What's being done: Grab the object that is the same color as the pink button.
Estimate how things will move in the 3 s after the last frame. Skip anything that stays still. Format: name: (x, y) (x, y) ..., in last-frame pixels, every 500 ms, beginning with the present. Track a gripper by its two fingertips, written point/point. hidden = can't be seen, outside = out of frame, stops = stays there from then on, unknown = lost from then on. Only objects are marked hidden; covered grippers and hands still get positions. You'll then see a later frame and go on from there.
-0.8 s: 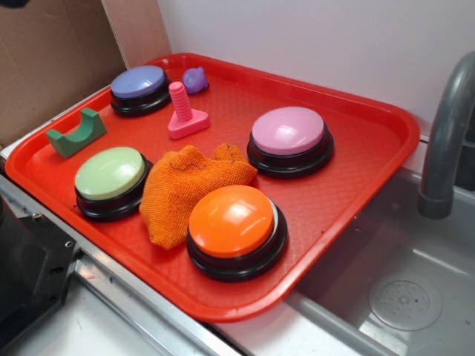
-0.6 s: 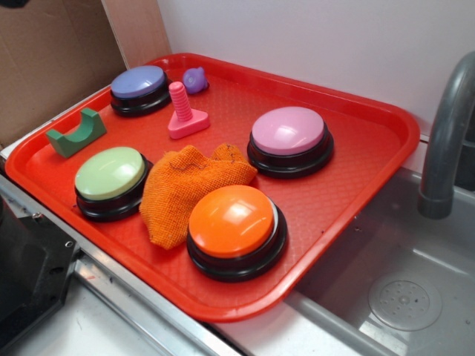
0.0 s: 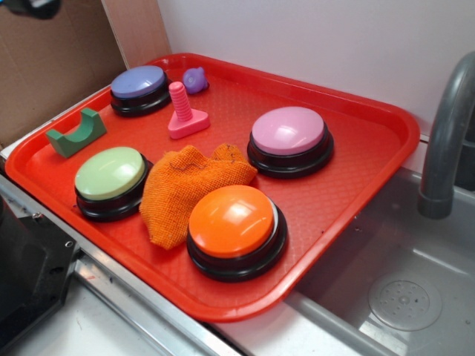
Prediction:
pink toy screw: (186, 115) (186, 115) (186, 115) (186, 115) (180, 108) (168, 90) (151, 60)
robot's right gripper: (5, 11)/(49, 19) (72, 27)/(127, 32) (135, 76)/(188, 74) (158, 109)/(207, 105) (168, 120)/(197, 117) (154, 92)/(181, 92) (131, 51)/(156, 56)

